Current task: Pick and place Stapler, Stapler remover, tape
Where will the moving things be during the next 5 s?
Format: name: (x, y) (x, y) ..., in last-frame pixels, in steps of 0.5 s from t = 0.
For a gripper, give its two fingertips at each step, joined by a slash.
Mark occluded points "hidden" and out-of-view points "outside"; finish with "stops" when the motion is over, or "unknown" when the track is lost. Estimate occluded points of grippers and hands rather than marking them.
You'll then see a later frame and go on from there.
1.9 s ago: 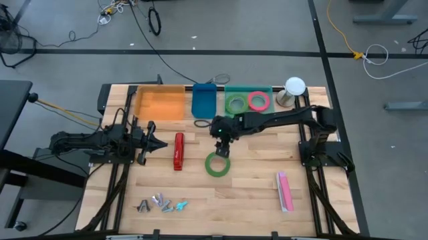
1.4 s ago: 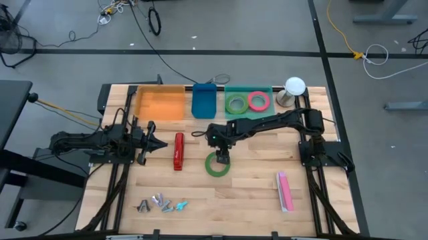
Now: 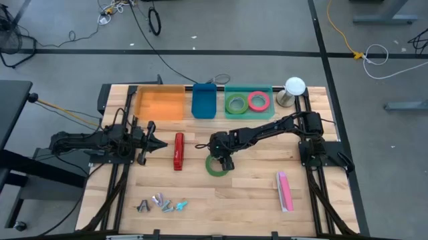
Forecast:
green tape roll: (217, 165) (217, 163) (215, 155) (215, 129) (231, 110) (253, 99) stops
robot's right gripper: (218, 160)/(217, 151) (217, 156)/(217, 151) (214, 150)/(214, 146) (217, 122)/(218, 119) (235, 104)/(238, 101) (259, 93)/(262, 90) (261, 98)/(264, 96) (257, 95)/(260, 93) (254, 98)/(262, 93) (246, 96)/(254, 90) (236, 118)/(242, 110)

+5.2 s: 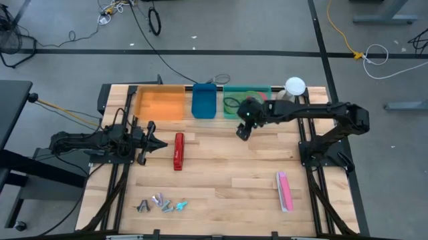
robot's right gripper: (238, 127)/(243, 120) (253, 143)/(258, 136) (261, 154)/(266, 147) (264, 159)/(270, 153) (262, 159)/(264, 150) (266, 163)/(258, 155) (280, 169)/(269, 167) (276, 179)/(265, 175) (271, 181)/(260, 173) (274, 180)/(261, 171) (285, 181)/(269, 176)

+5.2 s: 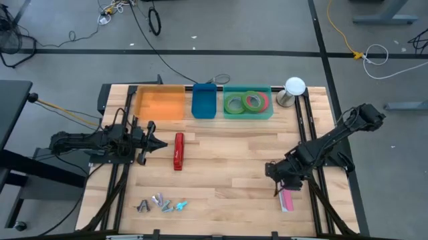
pink stapler: (285, 191) (285, 191) (284, 191) (284, 191) (284, 191) (283, 191) (282, 191) (270, 186) (254, 173) (240, 156) (226, 140)
robot's right gripper: (290, 179)/(274, 178) (289, 181)/(274, 181) (288, 183)/(273, 183) (285, 184)/(273, 183) (285, 185)/(275, 185) (284, 185)/(277, 185) (284, 185)/(277, 185) (273, 182)/(266, 180) (255, 163)/(249, 159) (250, 154)/(245, 149) (231, 137)/(229, 130)

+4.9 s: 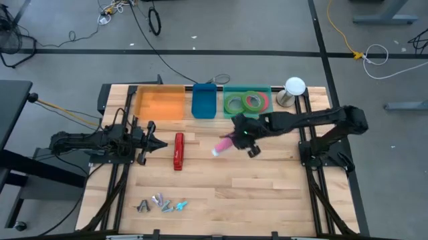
pink stapler: (228, 142) (220, 134) (212, 125) (210, 127) (208, 128) (208, 128) (208, 128) (205, 125) (201, 123) (203, 125) (213, 131)
robot's right gripper: (236, 141)/(233, 135) (222, 129)/(221, 123) (219, 127)/(218, 120) (217, 128)/(216, 122) (215, 127)/(216, 121) (215, 133)/(215, 127) (214, 131)/(214, 125) (213, 131)/(213, 125) (210, 129)/(210, 122) (207, 127)/(207, 120) (220, 134)/(220, 128)

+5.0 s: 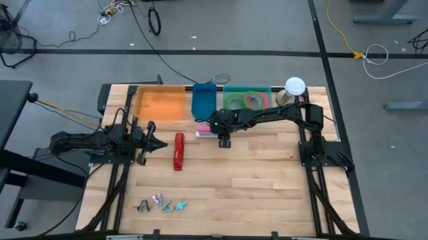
robot's left gripper: (166, 145)/(166, 145) (166, 145)/(166, 145) (166, 145)/(166, 145) (166, 145)/(166, 145) (166, 145)/(166, 145) (161, 141)/(161, 141) (160, 137)/(159, 138) (167, 134)/(164, 143) (171, 139)/(168, 149) (172, 156)/(167, 165) (170, 172)/(163, 181)
robot's right gripper: (220, 134)/(220, 128) (220, 136)/(221, 128) (216, 129)/(217, 117) (218, 123)/(219, 111) (224, 124)/(227, 112) (224, 126)/(227, 115) (223, 126)/(226, 114) (223, 126)/(226, 114) (227, 123)/(229, 111) (234, 115)/(237, 102) (235, 116)/(238, 103)

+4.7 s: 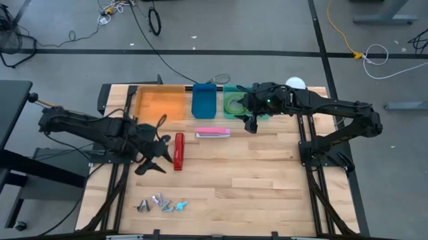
robot's left gripper: (172, 163)/(165, 173) (167, 179)/(159, 187) (160, 191)/(152, 200) (163, 191)/(156, 200) (164, 192)/(158, 198) (163, 194)/(159, 199) (163, 195)/(159, 198) (164, 194)/(159, 198) (164, 195)/(159, 198) (162, 196)/(161, 197) (160, 198)/(160, 198)

